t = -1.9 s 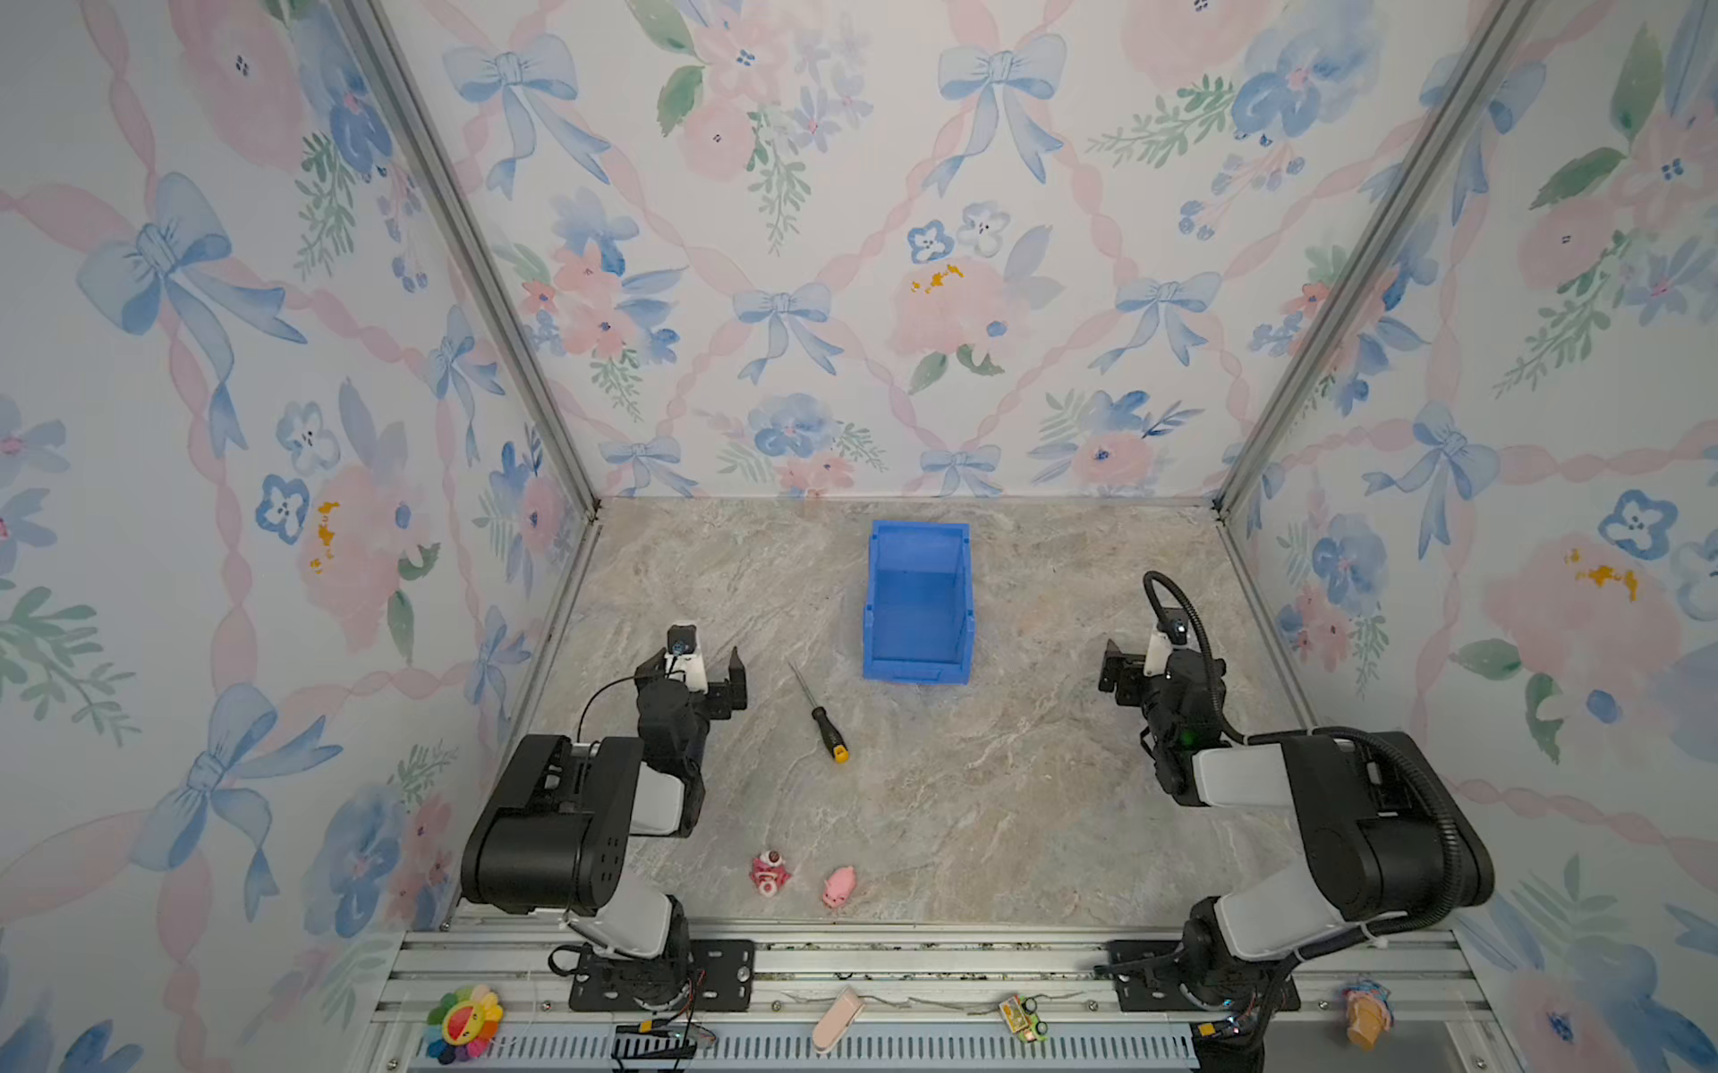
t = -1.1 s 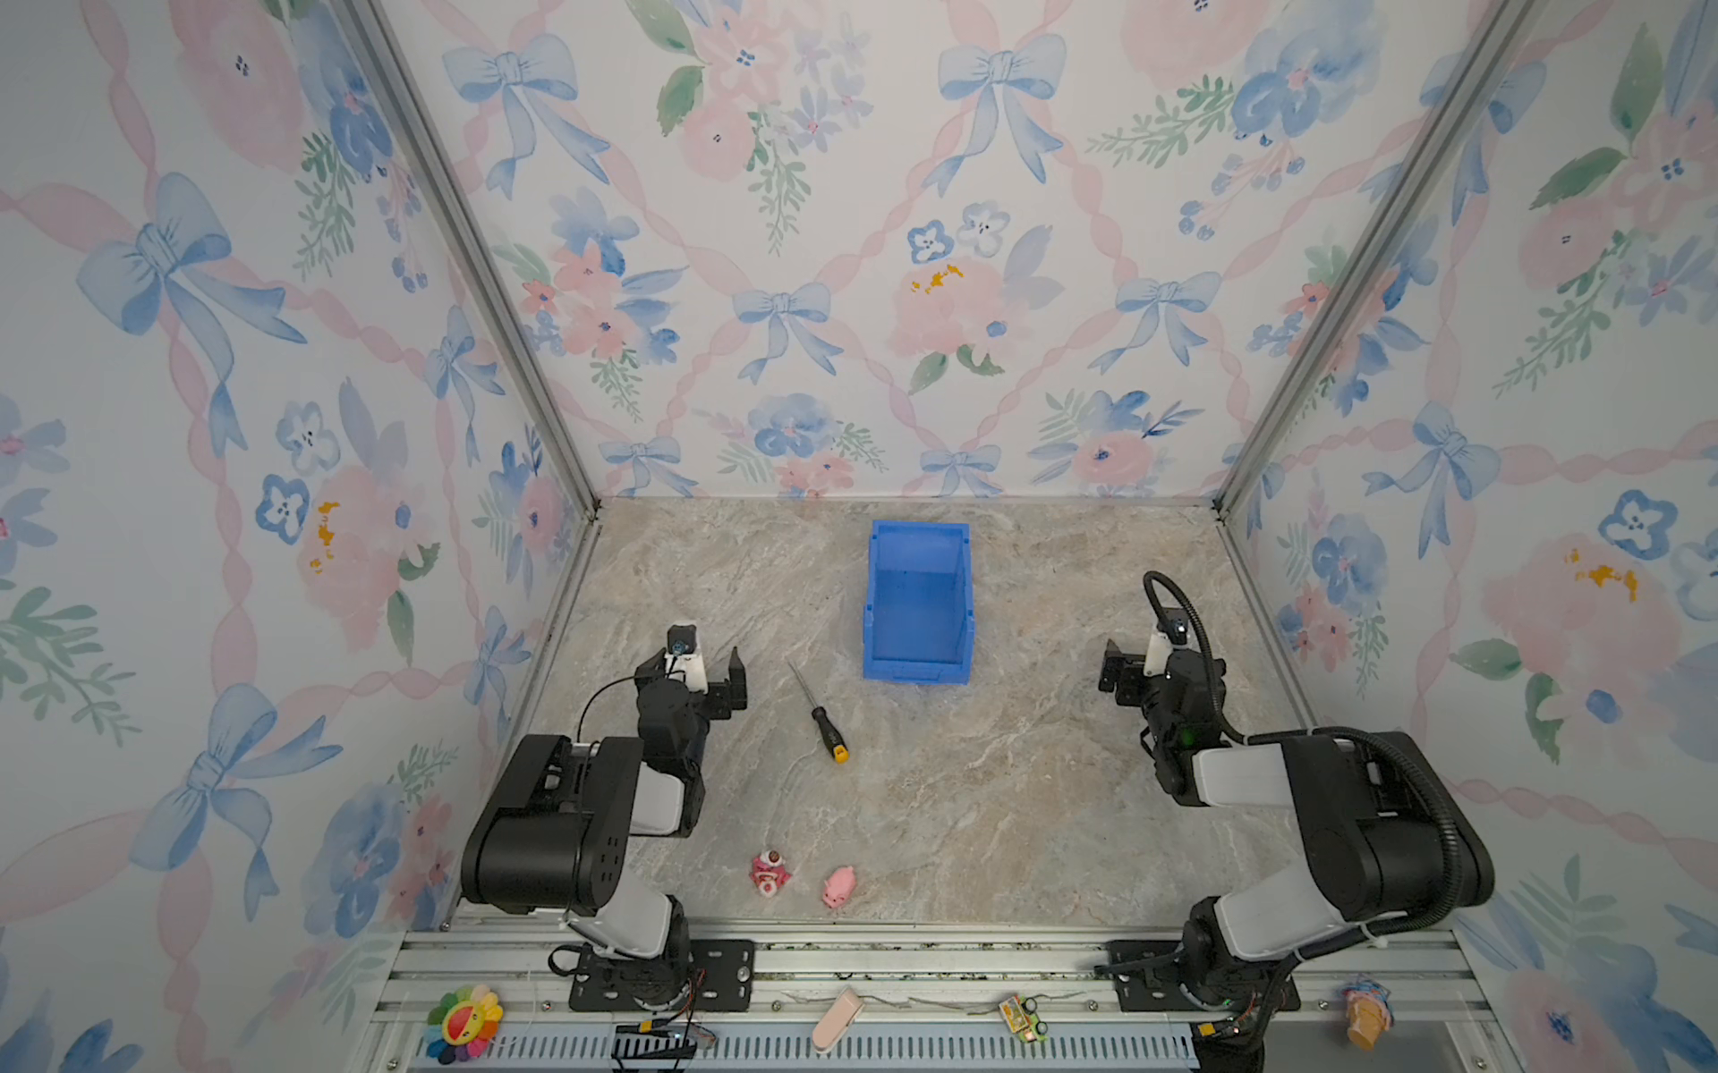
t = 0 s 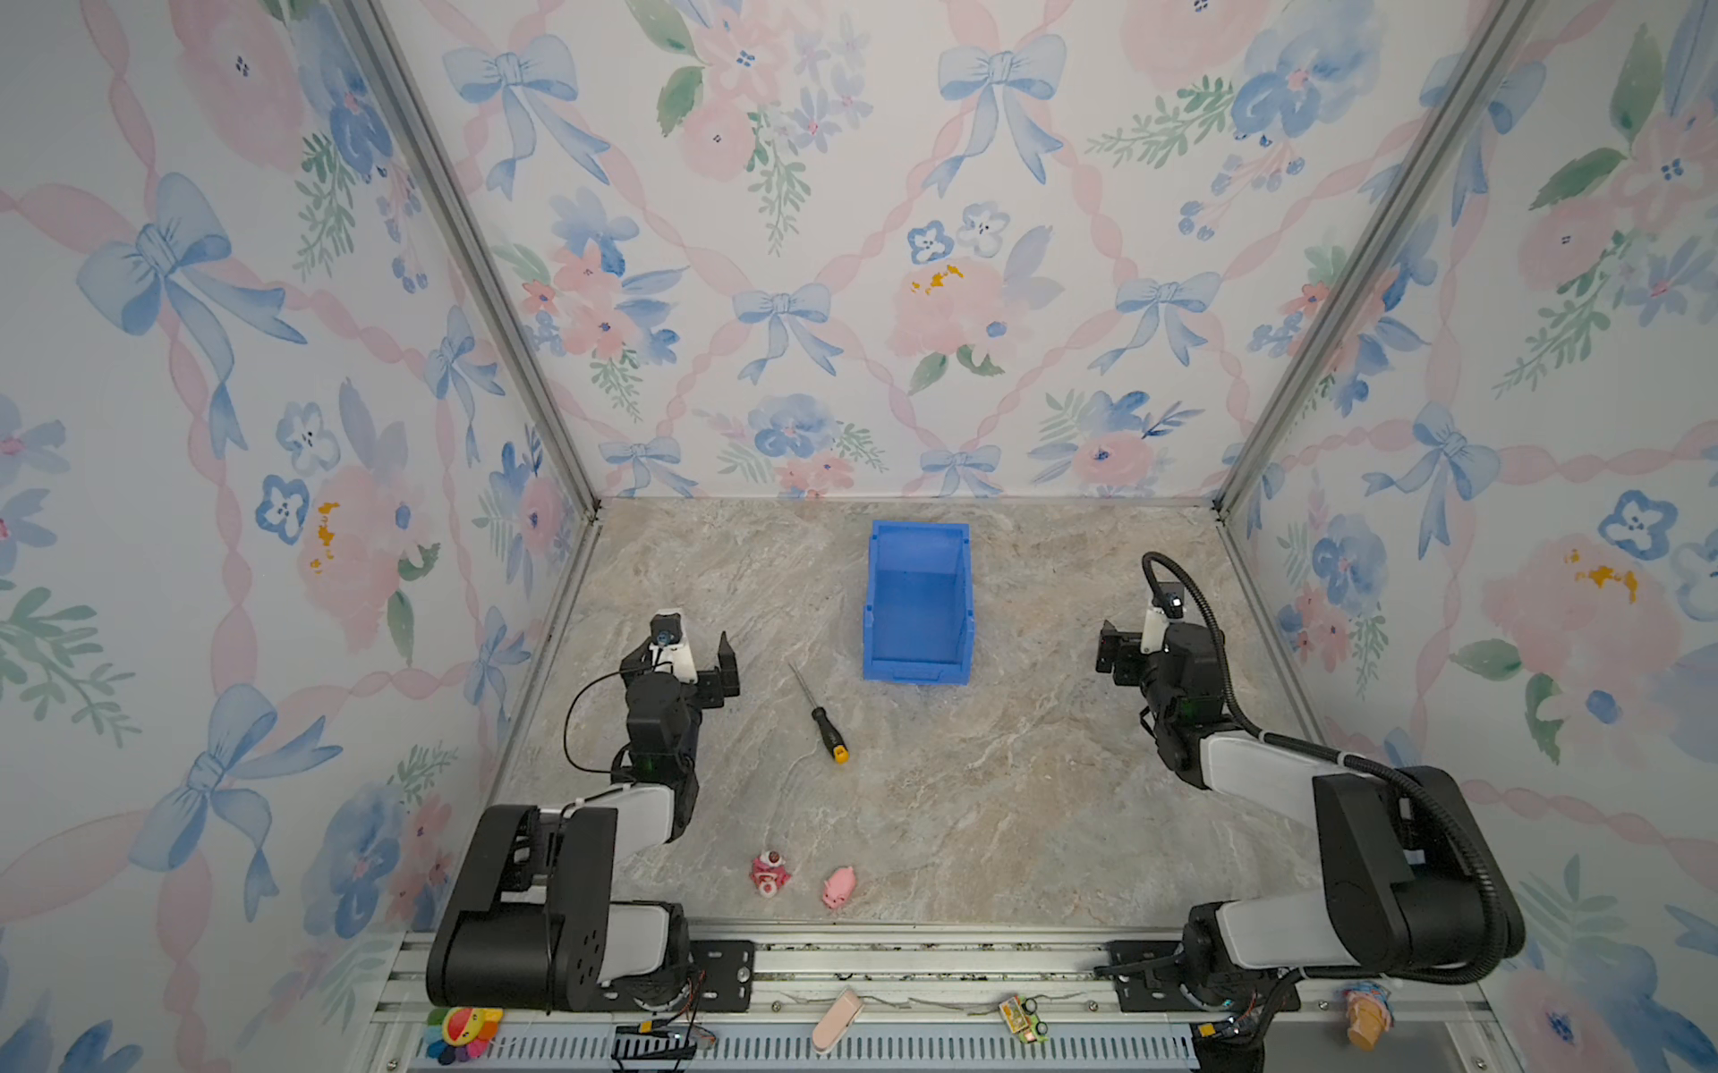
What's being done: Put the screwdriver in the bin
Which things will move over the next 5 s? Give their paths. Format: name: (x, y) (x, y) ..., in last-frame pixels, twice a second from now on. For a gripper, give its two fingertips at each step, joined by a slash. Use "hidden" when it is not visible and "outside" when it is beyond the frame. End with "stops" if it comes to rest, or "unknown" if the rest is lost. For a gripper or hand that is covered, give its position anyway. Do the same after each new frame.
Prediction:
black and yellow screwdriver: (821, 716) (821, 716) (821, 716) (821, 716) (824, 718) (824, 723) (820, 726) (803, 739) (783, 753) stops
robot's left gripper: (656, 639)/(724, 636) (675, 637)/(738, 618) (767, 675)/(827, 657) (800, 732)/(861, 721) (806, 736)/(850, 731) (812, 736)/(830, 734) (809, 740)/(824, 738) (803, 704)/(804, 703) (767, 718)/(808, 709) (768, 744)/(800, 743) (770, 735)/(798, 737)
robot's right gripper: (1108, 619)/(1173, 619) (1031, 599)/(1098, 588) (965, 642)/(1029, 629) (956, 658)/(1018, 643) (954, 663)/(1016, 649) (962, 666)/(1025, 652) (971, 659)/(1034, 646) (979, 651)/(1042, 640) stops

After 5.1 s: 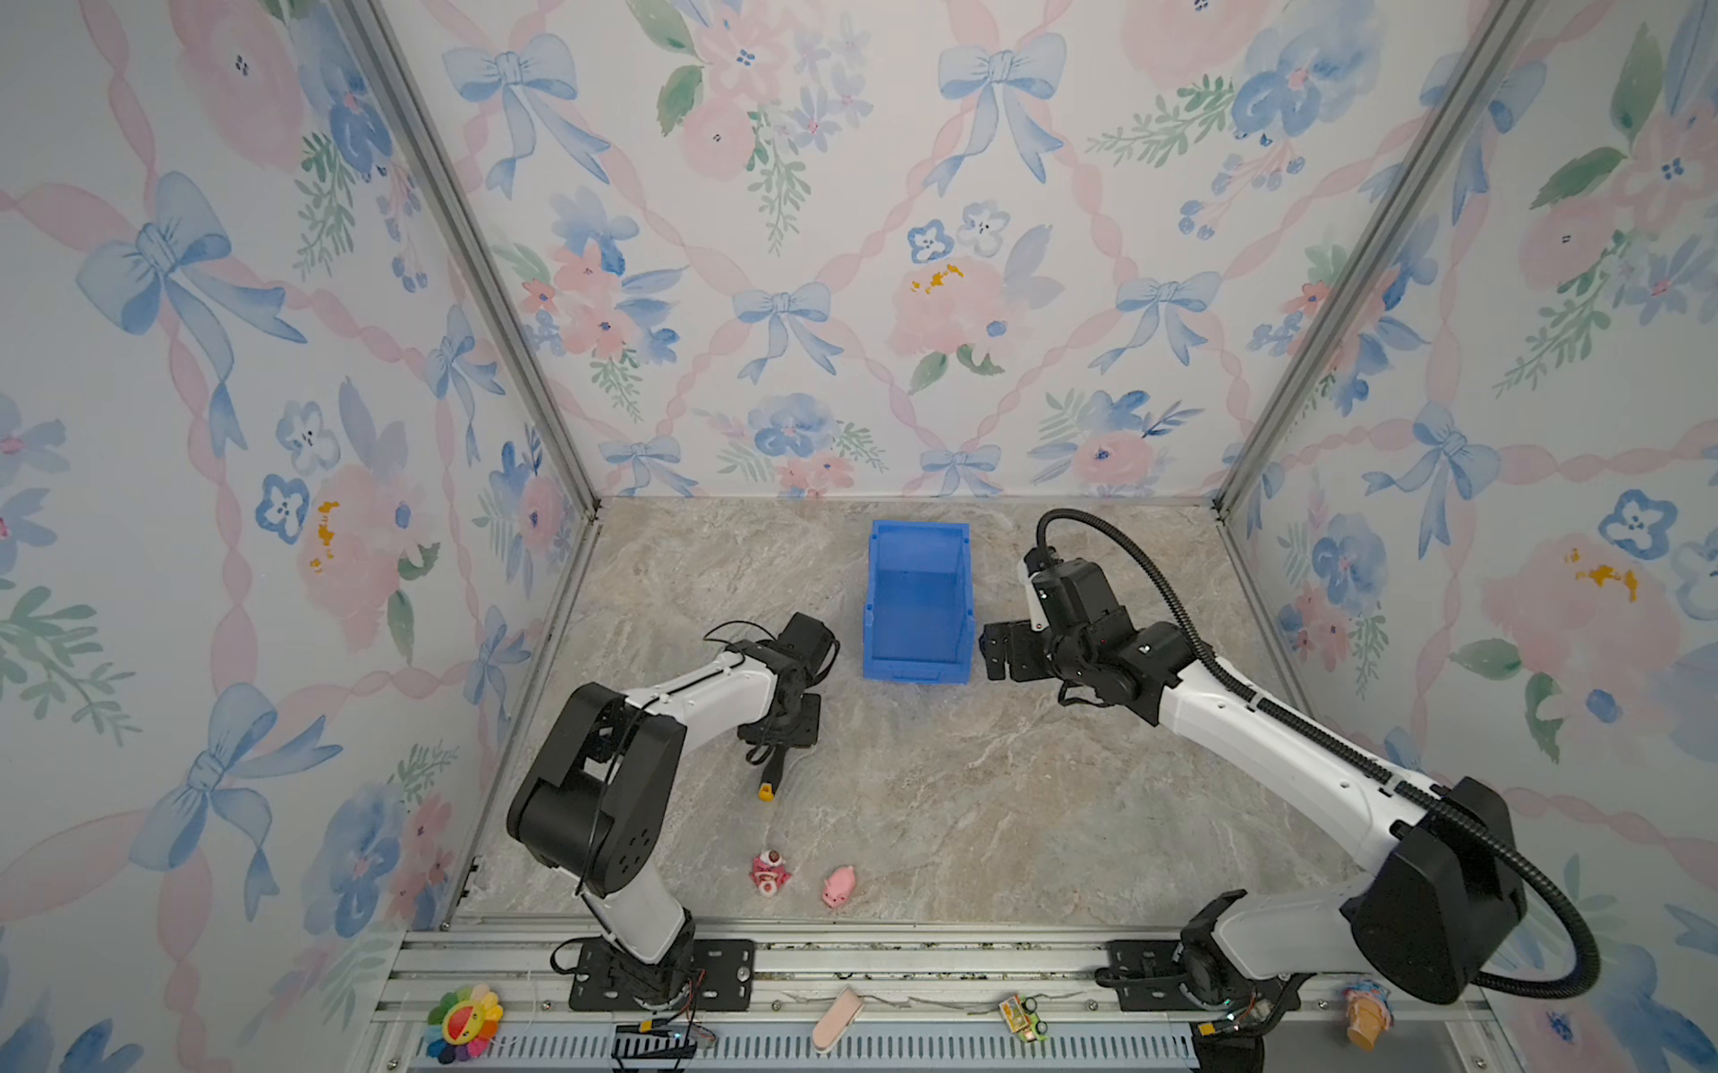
black and yellow screwdriver: (781, 751) (784, 754) (781, 759) (789, 722) (862, 625) (929, 606) (926, 612) (921, 623) stops
robot's left gripper: (771, 736)/(799, 738) (781, 746)/(795, 747) (779, 748)/(789, 749) (788, 708)/(799, 708) (863, 605)/(873, 604) (929, 590)/(939, 590) (921, 597)/(931, 596) (914, 608)/(934, 608) (908, 582)/(967, 585) (807, 642)/(874, 655) (701, 666)/(772, 662)
robot's right gripper: (982, 639)/(1045, 631) (981, 636)/(1044, 629) (981, 636)/(1044, 629) (981, 636)/(1044, 629) (998, 626)/(1062, 623) (1010, 626)/(1073, 625) (1016, 623)/(1079, 624) (1032, 626)/(1095, 627) (1056, 607)/(1121, 610) (1119, 656)/(1188, 668) (1148, 690)/(1218, 704)

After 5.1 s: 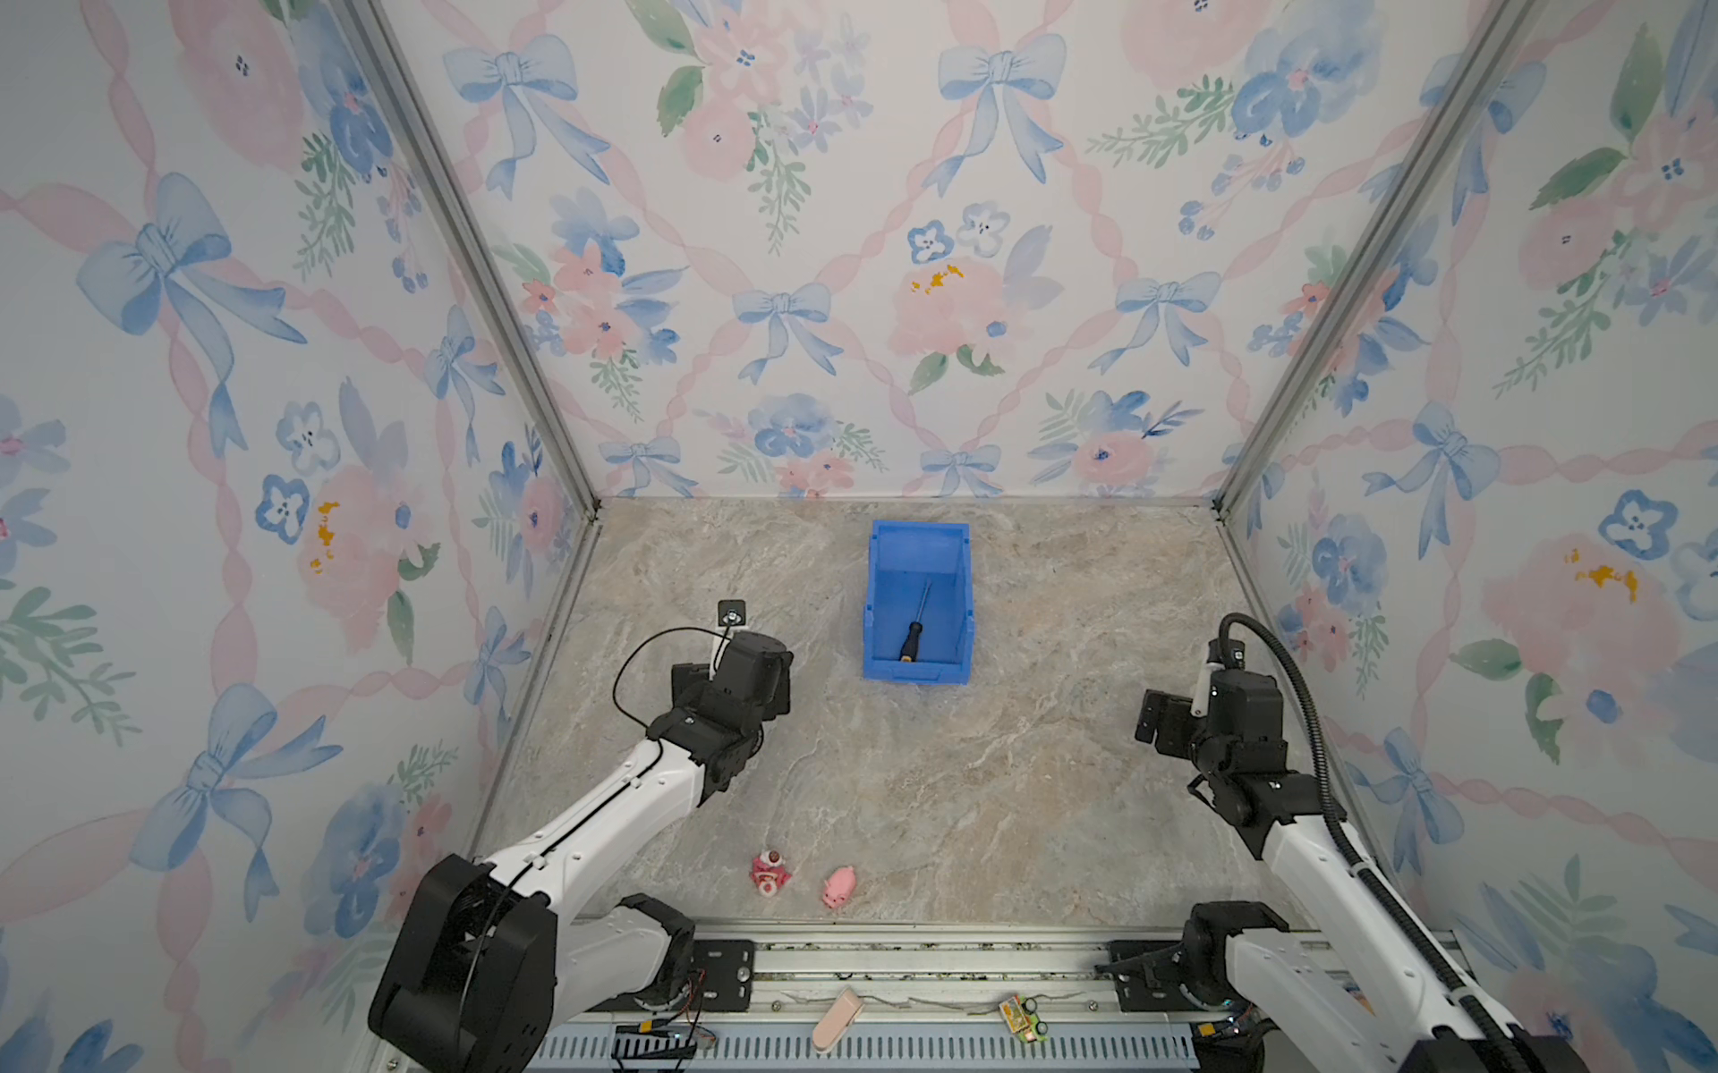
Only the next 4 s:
robot's left gripper: (696, 670)/(767, 667) (679, 698)/(752, 697) (666, 715)/(737, 713) (648, 701)/(719, 692) (665, 681)/(734, 679) (673, 655)/(740, 655) (659, 650)/(726, 646) stops
robot's right gripper: (1148, 694)/(1218, 707) (1137, 707)/(1206, 714) (1136, 701)/(1204, 708) (1126, 689)/(1192, 695) (1136, 651)/(1199, 661) (1134, 629)/(1194, 638) (1105, 633)/(1166, 634) stops

